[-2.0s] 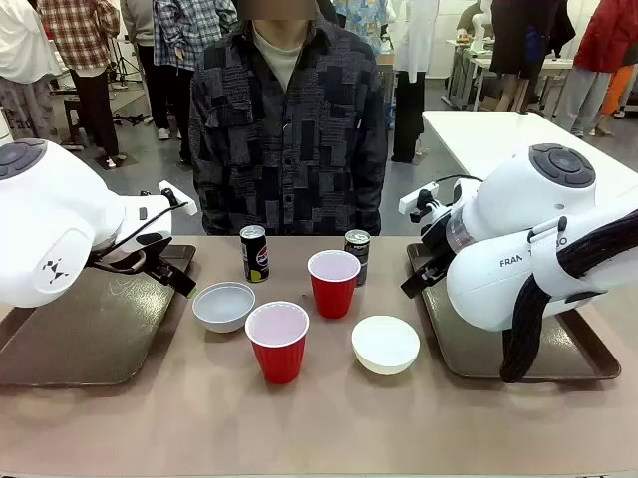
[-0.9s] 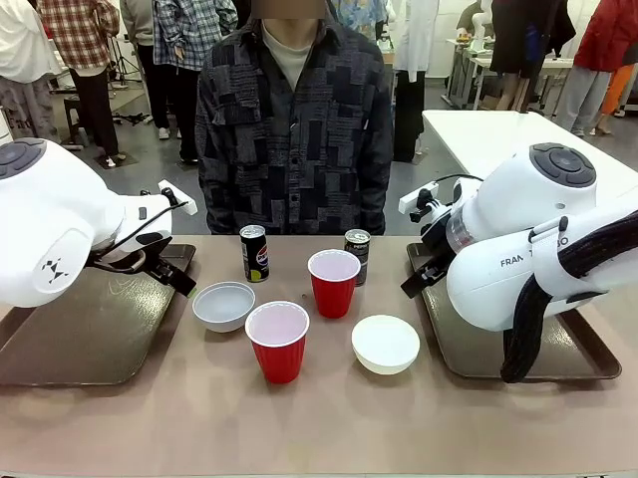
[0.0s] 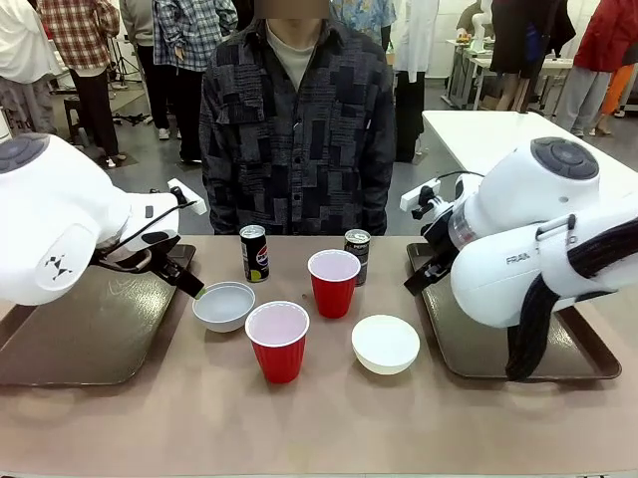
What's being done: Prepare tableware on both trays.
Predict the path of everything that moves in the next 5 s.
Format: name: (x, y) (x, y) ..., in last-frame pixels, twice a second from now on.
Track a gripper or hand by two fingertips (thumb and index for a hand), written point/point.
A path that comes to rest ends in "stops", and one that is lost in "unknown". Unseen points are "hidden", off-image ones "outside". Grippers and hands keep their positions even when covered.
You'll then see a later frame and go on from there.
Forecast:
hand on the left: outside outside outside outside outside outside outside (231, 242)/(224, 251) (231, 220)/(225, 228) (251, 204)/(231, 217) (270, 231)/(252, 242)
robot's left gripper: (197, 293)/(163, 269) (168, 301)/(136, 272) (110, 298)/(69, 266) (104, 286)/(66, 264) (50, 242)/(37, 258) outside outside outside stops
robot's right gripper: (443, 268)/(409, 292) (496, 284)/(454, 310) (533, 319)/(484, 345) (546, 318)/(496, 333) (635, 307)/(610, 274) outside outside stops

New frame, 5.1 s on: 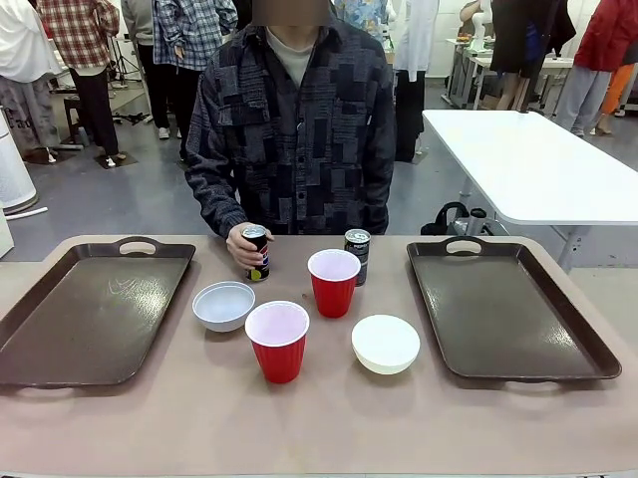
black Pepsi can: (255, 254) (256, 254) (280, 145) (284, 91) (258, 136) (194, 186) (161, 221) (136, 250) stops
hand on the left: (273, 238)/(256, 248) (274, 241)/(258, 252) (301, 149)/(287, 127) (305, 89)/(281, 69) (261, 114)/(270, 124) (212, 166)/(195, 182) (179, 212)/(155, 227) (154, 249)/(124, 263) outside outside outside
robot's right gripper: outside outside outside/(629, 289) (515, 333)/(462, 320) (422, 377)/(366, 385) (427, 364)/(373, 370) (424, 330)/(371, 332) (429, 317)/(377, 314) (425, 323)/(393, 319) (417, 327)/(413, 326) (415, 327)/(414, 327)

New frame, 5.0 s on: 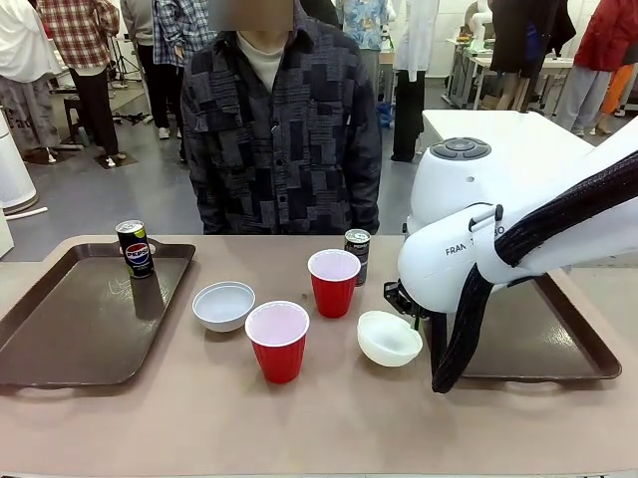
black Pepsi can: (356, 258) (356, 258) (356, 258) (356, 258) (356, 258) (356, 258) (357, 255) (375, 239) (399, 229) hidden hidden
white bowl: (390, 339) (385, 341) (379, 345) (379, 345) (379, 345) (391, 339) (386, 337) (368, 339) (369, 341) (362, 342) (359, 342)
hand on the right: outside outside (350, 213)/(353, 219) (345, 227)/(354, 234) (341, 241)/(356, 248) (340, 246)/(356, 257) (341, 243)/(356, 253) (360, 224)/(374, 234) (387, 210)/(401, 223) outside outside
robot's right gripper: (415, 327)/(414, 327) (410, 327)/(410, 327) (402, 314)/(402, 314) (412, 318)/(399, 317) (436, 329)/(399, 326) (442, 346)/(409, 344) (427, 341)/(423, 340) (416, 329)/(415, 329) (414, 344)/(412, 344) (427, 343)/(396, 343) (423, 338)/(378, 338)

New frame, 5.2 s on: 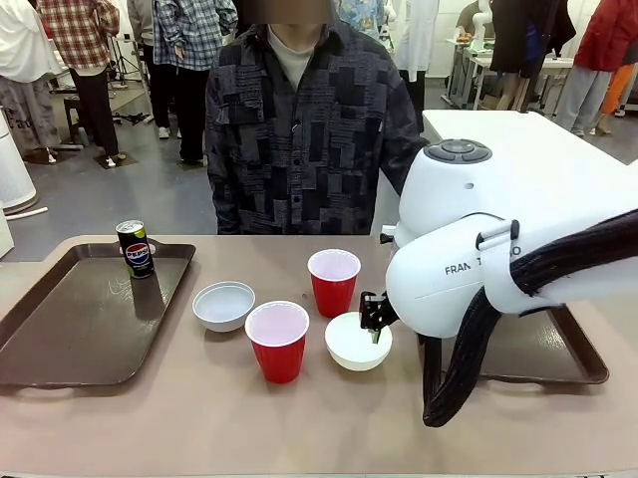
white bowl: (358, 342) (359, 339) (360, 337) (376, 314) (409, 281) (467, 264) (492, 269) (512, 299) (531, 320) stops
hand on the left: outside outside outside outside outside outside outside outside (228, 236)/(221, 243) (241, 215)/(237, 224) (279, 216)/(271, 237)
robot's right gripper: (419, 342)/(376, 340) (404, 349)/(373, 344) (389, 346)/(383, 345) (392, 326)/(388, 325) (450, 284)/(447, 284) (522, 259)/(518, 259) (519, 262)/(516, 262) (549, 312)/(545, 312) (551, 311)/(546, 311) (561, 305)/(537, 307) (571, 251)/(525, 256)

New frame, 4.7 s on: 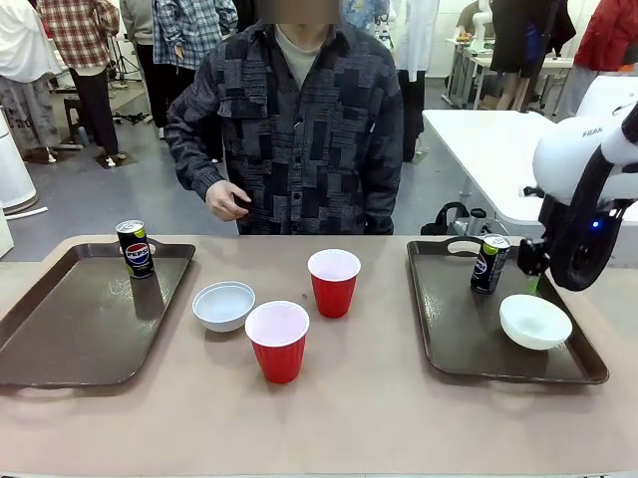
red plastic cup: (334, 283) (334, 283) (334, 283) (329, 265) (298, 173) (280, 64) (286, 85) (233, 174) (164, 232) (123, 267) (128, 277)
hand on the left: (250, 200)/(247, 212) (298, 226)/(286, 254) (331, 251)/(313, 284) (337, 246)/(323, 274) (319, 182)/(315, 200) (311, 79)/(304, 78) (314, 104)/(303, 103) (240, 162)/(226, 182) (177, 212)/(140, 235) (153, 265)/(116, 257) (167, 266)/(149, 254)
robot's left gripper: outside outside outside outside outside (84, 185)/(30, 186) (156, 216)/(106, 213) (163, 221)/(113, 219) (130, 268)/(80, 259) (82, 284)/(28, 273) (128, 275)/(78, 268)
robot's right gripper: (566, 286)/(534, 288) (569, 241)/(521, 246) (570, 242)/(518, 248) (570, 242)/(518, 248) (583, 235)/(533, 223) outside outside outside outside outside outside

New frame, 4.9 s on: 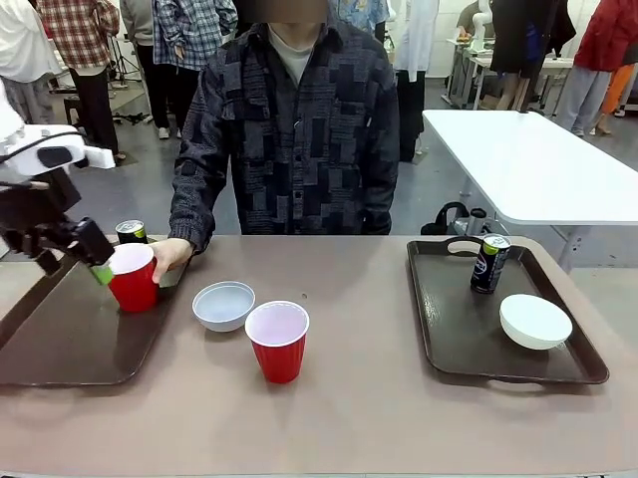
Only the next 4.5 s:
light grey-blue bowl: (223, 307) (223, 307) (223, 307) (223, 307) (222, 307) (218, 309) (219, 301) (204, 282) (142, 278) (109, 297)
hand on the left: (155, 280)/(134, 263) (215, 213)/(208, 219) outside outside outside outside outside outside outside outside
hand on the right: outside outside outside outside outside outside outside (341, 234)/(347, 242) (293, 293)/(319, 315) (266, 318)/(302, 347)
robot's left gripper: (110, 279)/(59, 271) (200, 266)/(153, 263) (212, 263)/(167, 261) (212, 286)/(168, 282) (216, 299)/(187, 295) (198, 308)/(186, 305) (195, 299)/(191, 299) (184, 273)/(180, 272) (107, 276)/(103, 276) (79, 291)/(75, 292)

